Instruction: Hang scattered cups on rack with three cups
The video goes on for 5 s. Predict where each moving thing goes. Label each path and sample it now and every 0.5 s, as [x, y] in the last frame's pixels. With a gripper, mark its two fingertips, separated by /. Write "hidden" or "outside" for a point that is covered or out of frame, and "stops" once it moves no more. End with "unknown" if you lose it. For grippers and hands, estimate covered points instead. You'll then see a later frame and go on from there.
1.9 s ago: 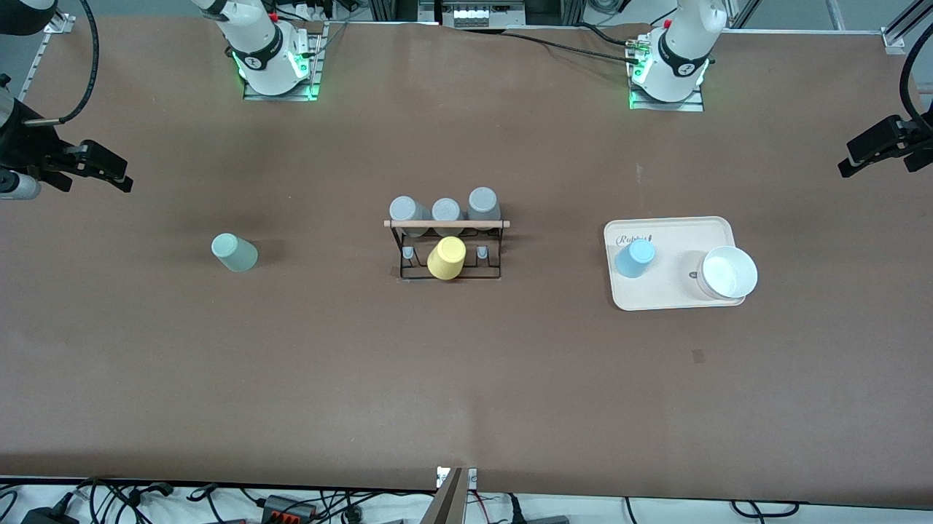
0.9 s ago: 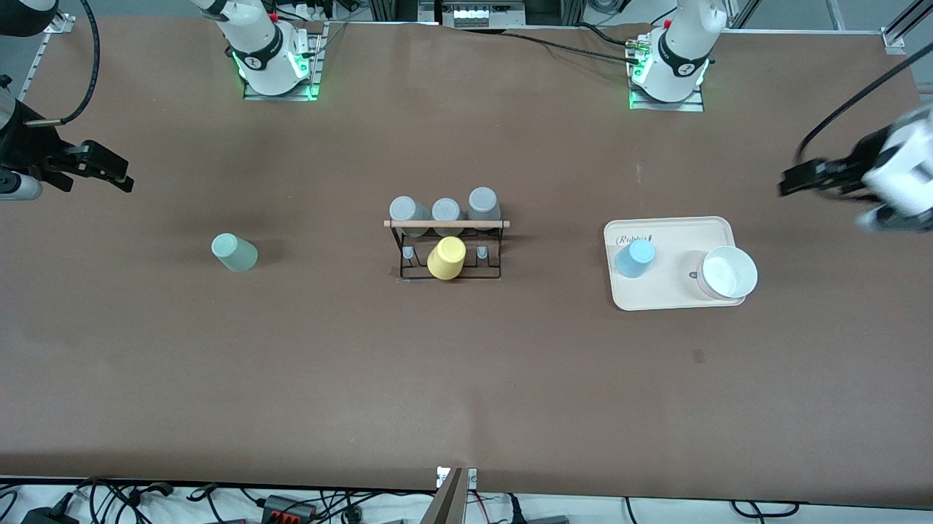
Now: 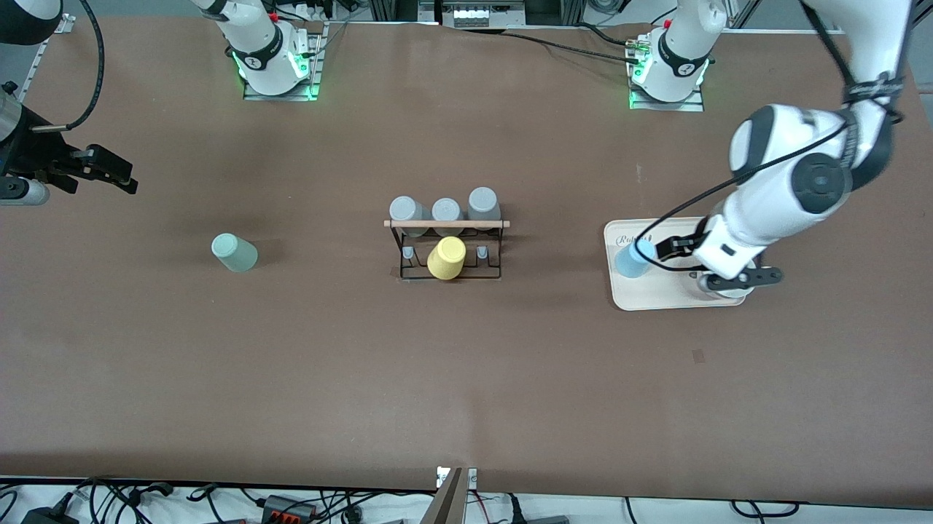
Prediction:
blue cup: [634, 258] [634, 258] [634, 258] [634, 258] [630, 267] [561, 263] [504, 261] [493, 259] [486, 256] [485, 256] hidden
robot's left gripper: [663, 257]/[707, 252] [632, 259]/[670, 253] [626, 258]/[660, 252] [630, 254]/[655, 250] [629, 267]/[656, 260] [555, 256]/[583, 245] [497, 256]/[523, 242] [485, 253]/[511, 238] [474, 247]/[500, 232] [476, 251]/[501, 237] [474, 259]/[498, 245]

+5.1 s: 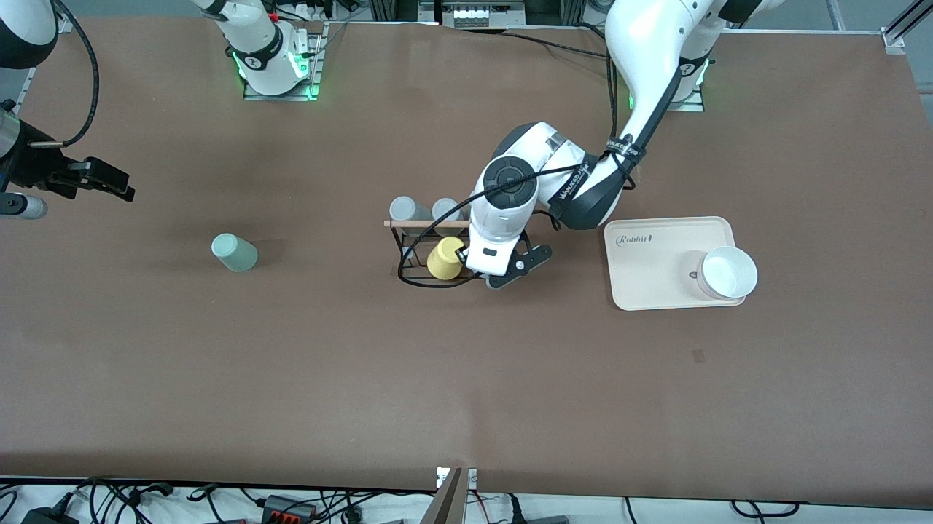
mint green cup: [235, 252] [235, 252] [235, 252] [235, 252] [235, 252] [235, 252] [235, 252] [235, 252] [235, 252] [232, 255] [260, 260]
robot's left gripper: [474, 260]/[498, 245] [475, 261]/[500, 246] [507, 275]/[542, 252] [601, 289]/[642, 265] [700, 269]/[747, 252] [760, 203]/[815, 198] [803, 174]/[865, 174] [821, 167]/[886, 167] [827, 161]/[893, 161] [822, 169]/[887, 169] [830, 171]/[895, 170]
robot's right gripper: [77, 194]/[130, 196] [77, 194]/[130, 196] [79, 191]/[132, 193] [89, 207]/[141, 209] [111, 221]/[162, 221] [161, 242]/[207, 240] [194, 254]/[234, 253] [204, 250]/[242, 250] [207, 249]/[244, 250] [214, 251]/[240, 251] [225, 258]/[255, 257]

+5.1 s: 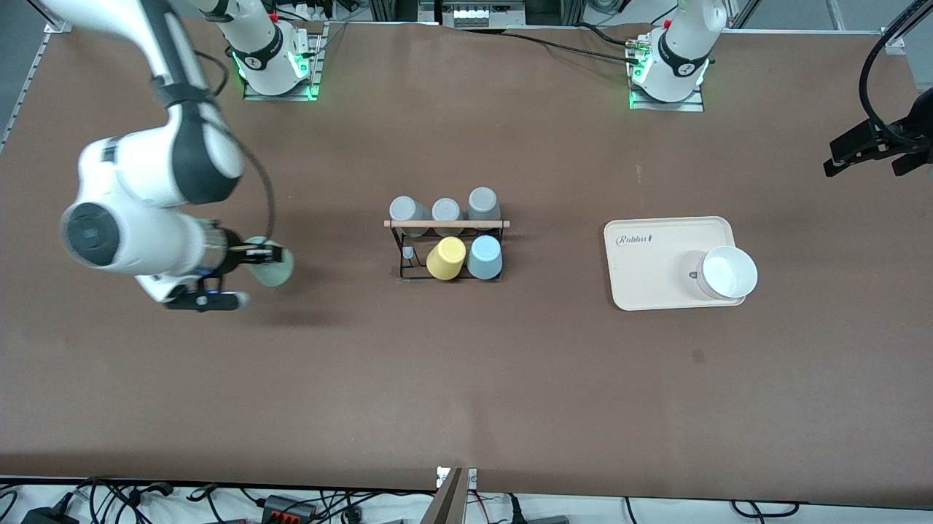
mint green cup: [268, 262] [353, 249] [391, 251] [407, 256] stops
robot's right gripper: [247, 257]/[277, 257] [334, 239]/[365, 245] [375, 239]/[403, 250] [390, 243]/[418, 254] [398, 246]/[425, 257] [400, 249]/[426, 260] [400, 250]/[426, 261] [396, 250]/[429, 263] [386, 258]/[424, 274] [306, 278]/[350, 292] [198, 286]/[248, 295]

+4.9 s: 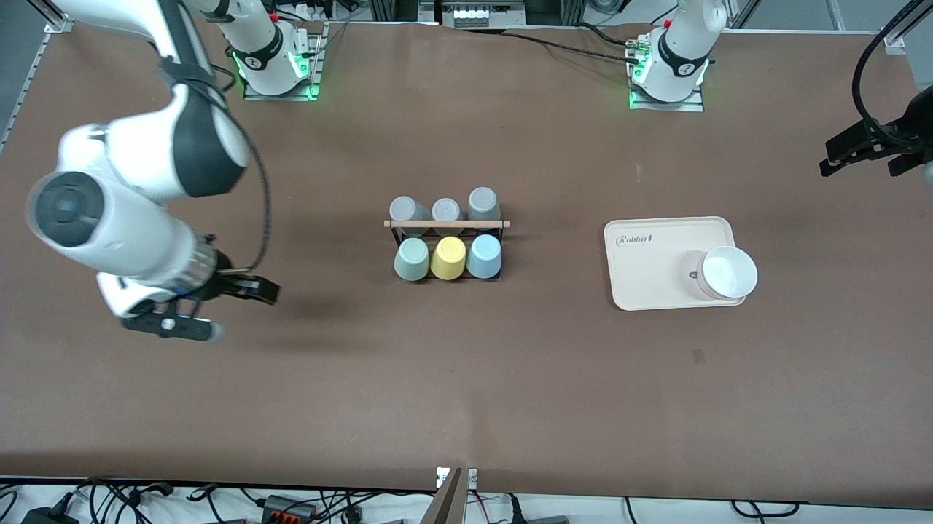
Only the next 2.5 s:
robot's right gripper: [219, 290]/[268, 299] [146, 279]/[198, 287] [33, 265]/[93, 267] [58, 246]/[115, 247] [69, 210]/[125, 210] [73, 197]/[129, 197]

